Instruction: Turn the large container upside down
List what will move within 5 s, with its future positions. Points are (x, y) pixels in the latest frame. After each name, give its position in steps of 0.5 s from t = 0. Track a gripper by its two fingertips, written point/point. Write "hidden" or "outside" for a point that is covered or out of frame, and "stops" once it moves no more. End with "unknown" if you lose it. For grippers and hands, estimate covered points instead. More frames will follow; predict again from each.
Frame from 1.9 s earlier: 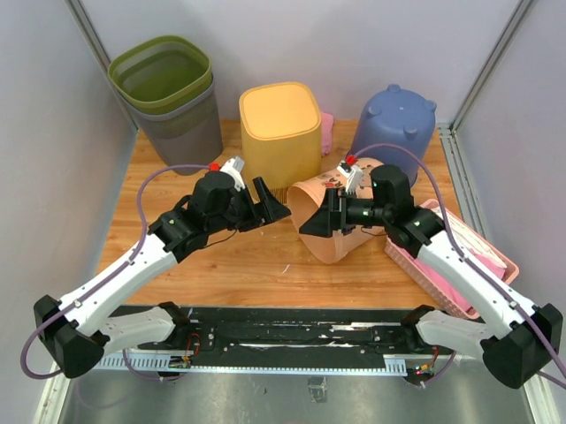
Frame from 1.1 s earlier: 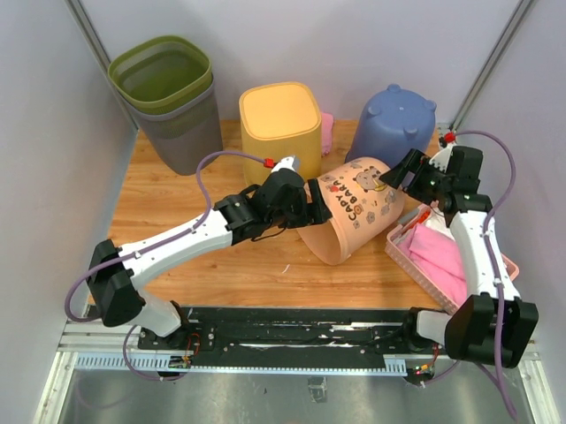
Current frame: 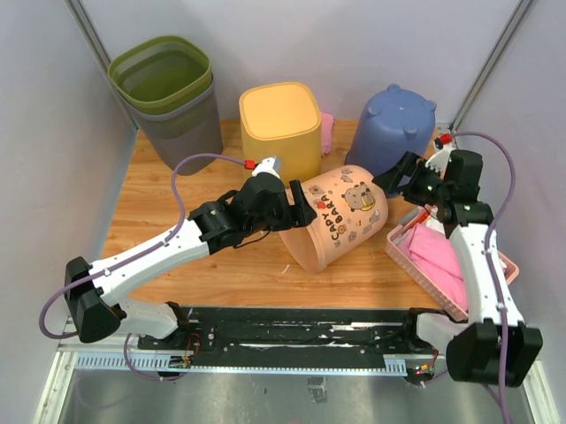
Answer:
peach cartoon bucket: (333, 217) (331, 219) (321, 220) (317, 220) (317, 220) (314, 215) (320, 197) (332, 200) (343, 210) (348, 209) (348, 209)
yellow bin: (280, 140) (280, 140) (280, 140) (280, 140) (280, 140) (279, 137) (270, 133) stops
robot's left gripper: (290, 217)/(315, 213) (291, 220)/(314, 216) (278, 225)/(300, 223) (258, 220)/(283, 222) (270, 210)/(285, 211) (270, 212)/(276, 211) (272, 232)/(278, 232) (294, 234)/(294, 234) (282, 236)/(292, 236) (282, 186)/(307, 189) (281, 189)/(307, 195)
robot's right gripper: (375, 179)/(396, 188) (360, 188)/(375, 196) (358, 206)/(370, 214) (356, 206)/(368, 214) (353, 204)/(364, 213) (354, 203)/(364, 210) (351, 193)/(362, 194) (307, 215)/(319, 208) (310, 207)/(332, 200) (363, 210)/(395, 210) (346, 158)/(377, 159)

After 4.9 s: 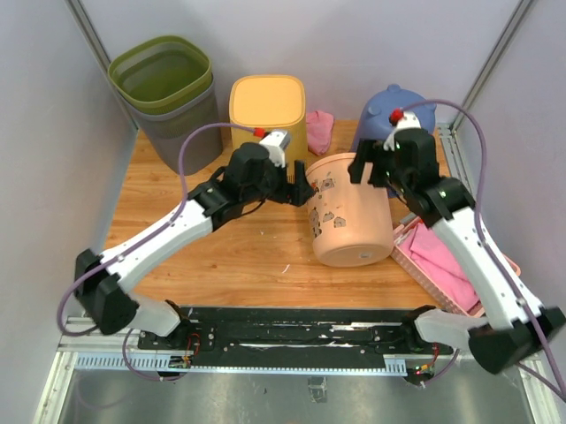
peach cartoon bucket: (348, 209) (348, 209) (347, 237) (347, 238) (343, 238) (323, 260) (323, 264) (316, 242) (309, 230) (306, 221) (326, 227)
robot's left gripper: (289, 184)/(314, 190) (247, 204)/(275, 208) (260, 202)/(286, 213) (309, 160)/(331, 181) (336, 181)/(347, 199) (309, 204)/(313, 208) (289, 222)/(292, 224) (279, 211)/(281, 211) (272, 205)/(275, 205) (270, 193)/(272, 193) (272, 191)/(275, 191)
robot's right gripper: (351, 168)/(382, 169) (322, 138)/(346, 139) (314, 177)/(334, 175) (383, 199)/(417, 202) (378, 249)/(404, 262) (365, 243)/(391, 255) (371, 241)/(398, 251) (376, 253)/(401, 266) (345, 233)/(358, 244) (343, 221)/(355, 230) (344, 202)/(353, 206)

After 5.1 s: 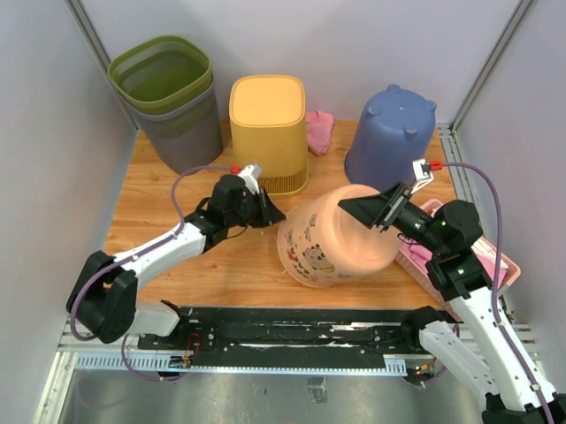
peach cartoon bucket: (337, 236) (341, 245) (341, 248) (336, 230) (333, 201) (347, 185) (354, 170) (351, 159) (348, 151) stops
blue footed bucket: (390, 141) (390, 141) (390, 141) (390, 141) (390, 141) (399, 134) (406, 128) (411, 124) stops
robot's left gripper: (284, 216)/(284, 216) (285, 228)/(286, 228) (262, 222)/(279, 225) (268, 266)/(281, 271) (292, 255)/(305, 257) (322, 206)/(337, 203) (318, 179)/(338, 178) (254, 146)/(281, 144) (183, 95)/(216, 85) (168, 86)/(202, 84) (164, 83)/(195, 86)
robot's right gripper: (339, 200)/(347, 201) (320, 209)/(332, 208) (372, 234)/(400, 231) (355, 190)/(379, 196) (368, 163)/(399, 169) (401, 197)/(435, 205) (366, 224)/(392, 225) (342, 179)/(364, 186) (351, 171)/(376, 177) (358, 192)/(385, 196) (356, 202)/(382, 206)

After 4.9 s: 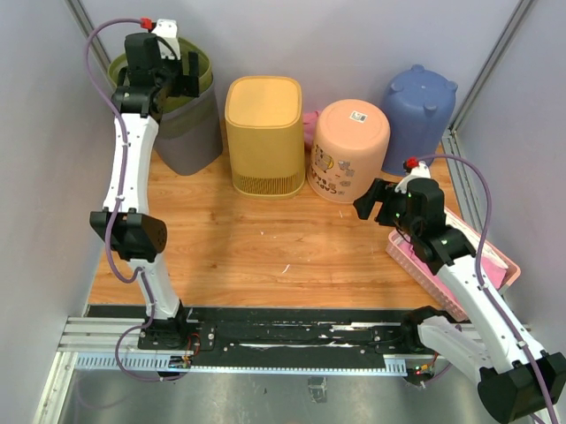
green slotted bin: (166, 100) (161, 104) (149, 134) (172, 165) (178, 174) (179, 169) (175, 154) (171, 138) (155, 119) (138, 106) (165, 114)
gray slotted bin: (172, 117) (167, 123) (159, 151) (183, 184) (192, 195) (193, 196) (192, 193) (191, 191) (187, 185) (177, 174) (169, 166)
robot's left gripper: (163, 79)/(196, 81) (178, 95)/(190, 96) (189, 116)/(189, 116) (205, 151)/(205, 151) (203, 158)/(203, 158) (204, 159)/(204, 159) (193, 132)/(194, 132) (182, 116)/(182, 116) (167, 98)/(167, 99) (139, 108)/(139, 108) (167, 105)/(167, 106)
robot's right gripper: (356, 201)/(382, 205) (355, 204)/(381, 208) (346, 203)/(369, 206) (271, 186)/(290, 181) (222, 162)/(242, 159) (208, 161)/(228, 157) (218, 174)/(239, 170) (235, 196)/(257, 188) (256, 228)/(269, 223) (202, 199)/(215, 195) (274, 230)/(291, 226)

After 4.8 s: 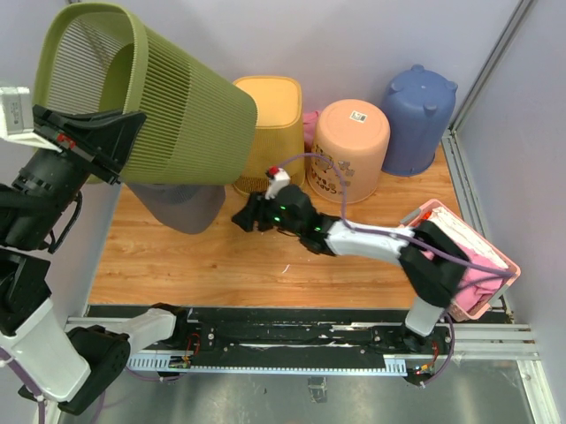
green slotted bin: (141, 104) (204, 131) (262, 177) (298, 208) (310, 223) (312, 238) (310, 242) (301, 241) (298, 240) (301, 235) (327, 226)
robot's left gripper: (144, 108)/(145, 108) (203, 117)/(203, 117) (249, 152)/(250, 152) (303, 188)/(303, 189) (290, 192)/(290, 192) (273, 213)/(289, 207) (261, 212)/(282, 211) (241, 219)/(261, 219) (230, 217)/(246, 216) (241, 216)/(244, 216) (260, 213)/(263, 213)
robot's right gripper: (232, 218)/(246, 214) (350, 227)/(375, 228) (392, 212)/(426, 216) (401, 193)/(441, 196) (380, 203)/(410, 210) (366, 223)/(386, 234) (360, 233)/(376, 244) (363, 236)/(368, 239) (362, 236)/(365, 238) (366, 231)/(368, 232) (372, 197)/(374, 198)

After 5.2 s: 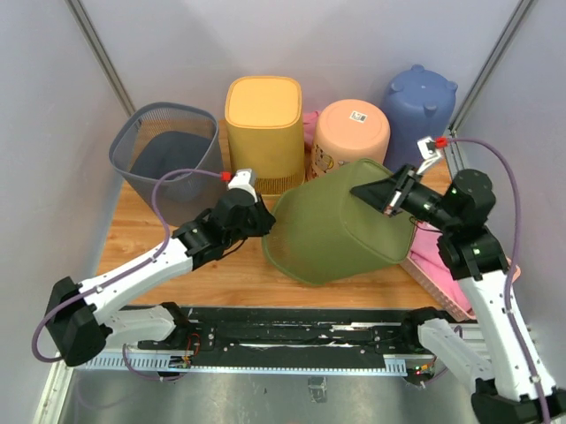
gray slotted bin: (169, 164) (169, 164) (169, 164) (171, 168) (188, 188) (212, 219) (222, 209) (237, 213) stops
robot's left gripper: (271, 218)/(274, 218) (260, 182)/(280, 182) (184, 142)/(222, 138) (206, 164)/(216, 164) (205, 169)/(205, 169) (215, 200)/(215, 200) (213, 188)/(214, 188) (183, 207)/(206, 199) (166, 191)/(193, 183) (178, 205)/(203, 198) (155, 211)/(179, 201)
robot's right gripper: (352, 187)/(353, 187) (338, 173)/(348, 172) (354, 198)/(370, 194) (354, 197)/(370, 192) (352, 194)/(368, 190) (349, 197)/(364, 192) (310, 219)/(323, 207) (333, 195)/(354, 186) (301, 214)/(318, 199) (260, 198)/(278, 182) (276, 195)/(297, 178)

